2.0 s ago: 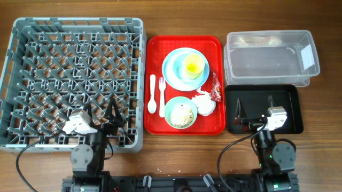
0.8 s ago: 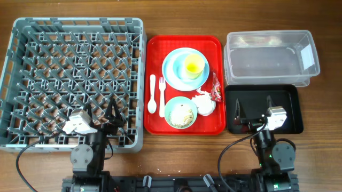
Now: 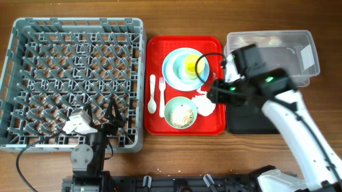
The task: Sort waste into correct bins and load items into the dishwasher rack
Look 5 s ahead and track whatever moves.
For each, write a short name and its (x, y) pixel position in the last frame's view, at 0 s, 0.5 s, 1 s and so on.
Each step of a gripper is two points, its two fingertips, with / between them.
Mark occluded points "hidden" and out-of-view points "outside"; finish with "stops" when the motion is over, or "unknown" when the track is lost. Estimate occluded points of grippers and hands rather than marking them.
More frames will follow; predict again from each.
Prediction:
crumpled white napkin: (204, 103) (204, 103) (206, 106) hidden hidden (261, 70) (261, 70) hidden (261, 70) stops
red wrapper: (216, 89) hidden hidden (213, 91) (213, 91) hidden hidden hidden (279, 67) stops
robot's right gripper: (209, 95)/(220, 97) (207, 104)/(220, 106) (209, 91)/(210, 92) (265, 56)/(274, 59) (217, 78)/(229, 77) (201, 96)/(215, 96) (211, 97)/(211, 97) (252, 56)/(274, 63) (187, 112)/(191, 108) (192, 106)/(193, 105) (208, 98)/(211, 98)

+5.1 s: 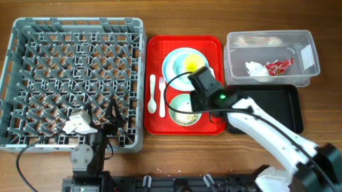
green bowl: (185, 110) (186, 109) (195, 105) (199, 106) (226, 103) (263, 91) (269, 89) (263, 96) (245, 95) (196, 114) (189, 110)
rice and food scraps: (186, 114) hidden hidden hidden hidden (262, 99) (256, 107) (259, 108) stops
robot's right gripper: (198, 98)/(204, 97) (168, 119)/(176, 115) (182, 115)/(185, 114) (183, 115)/(186, 113) (194, 104)/(194, 104) (260, 93)/(260, 93) (277, 86)/(277, 86) (273, 91)/(273, 91) (242, 88)/(242, 88) (182, 116)/(182, 116) (195, 98)/(204, 96)

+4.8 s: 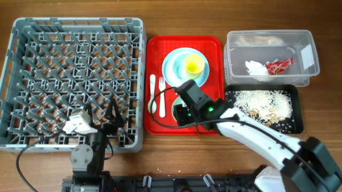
white plastic fork: (162, 97) (162, 97) (162, 97) (162, 97) (162, 97) (162, 97) (162, 97) (162, 97) (162, 97) (142, 90) (133, 88)
robot's left gripper: (89, 104)/(113, 99) (89, 104)/(113, 99) (89, 104)/(113, 99) (89, 104)/(113, 99) (107, 98)/(127, 102) (126, 97)/(146, 86) (162, 89)/(171, 89) (153, 89)/(176, 87) (160, 95)/(165, 95) (155, 80)/(156, 80) (128, 84)/(129, 84)
robot's right gripper: (175, 114)/(183, 112) (285, 126)/(297, 123) (275, 138)/(296, 143) (287, 145)/(275, 168) stops

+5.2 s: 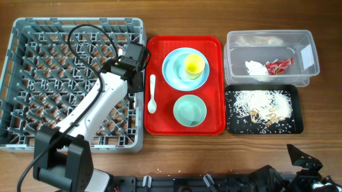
green bowl: (190, 110) (190, 110) (190, 110) (191, 111) (196, 112) (196, 112) (196, 112) (196, 112) (196, 112) (183, 107) (171, 102)
white plastic spoon: (152, 94) (152, 94) (152, 94) (152, 94) hidden hidden (113, 89) (114, 91) (115, 94) stops
yellow cup: (194, 66) (194, 66) (194, 66) (195, 65) (200, 64) (203, 64) stops
light blue plate: (185, 69) (185, 69) (185, 69) (186, 69) (192, 67) (196, 66) stops
small light blue bowl: (188, 68) (188, 68) (188, 68) (189, 68) (194, 66) (197, 66) stops
robot's left gripper: (122, 85)/(129, 85) (157, 89)/(166, 89) (154, 97)/(158, 97) (151, 97)/(155, 97) (169, 100)/(172, 100) (155, 87)/(156, 87) (109, 82)/(109, 82) (114, 97)/(117, 97) (123, 89)/(127, 88) (203, 112)/(208, 114) (155, 90)/(160, 92)

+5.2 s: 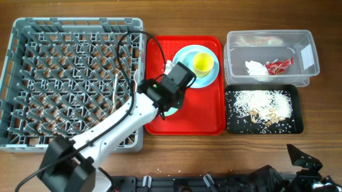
green bowl: (166, 100) hidden hidden hidden (172, 68) (142, 45) (126, 50) (121, 57) stops
robot's left gripper: (166, 92)/(172, 93) (178, 110)/(183, 112) (178, 109)/(181, 111) (179, 109)/(181, 109) (183, 95)/(184, 95) (132, 27)/(132, 27) (120, 40)/(120, 40) (92, 40)/(97, 30) (110, 53)/(110, 53) (168, 44)/(175, 44) (212, 65)/(217, 67)

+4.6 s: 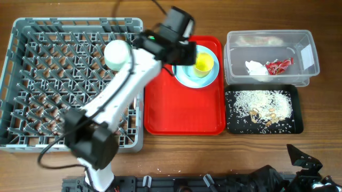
yellow cup: (203, 64) (203, 64) (166, 50) (117, 75) (107, 76) (97, 81) (97, 85) (97, 86) (96, 89) stops
small light blue bowl: (197, 66) (197, 66) (189, 64) (185, 63) stops
robot's left gripper: (188, 56)/(195, 56) (207, 64)/(212, 66) (184, 55)/(184, 55) (113, 66)/(113, 66) (96, 70)/(96, 70) (88, 91)/(84, 71) (76, 77)/(86, 66) (94, 69)/(94, 69) (89, 94)/(89, 94) (126, 77)/(134, 74) (201, 66)/(214, 69)

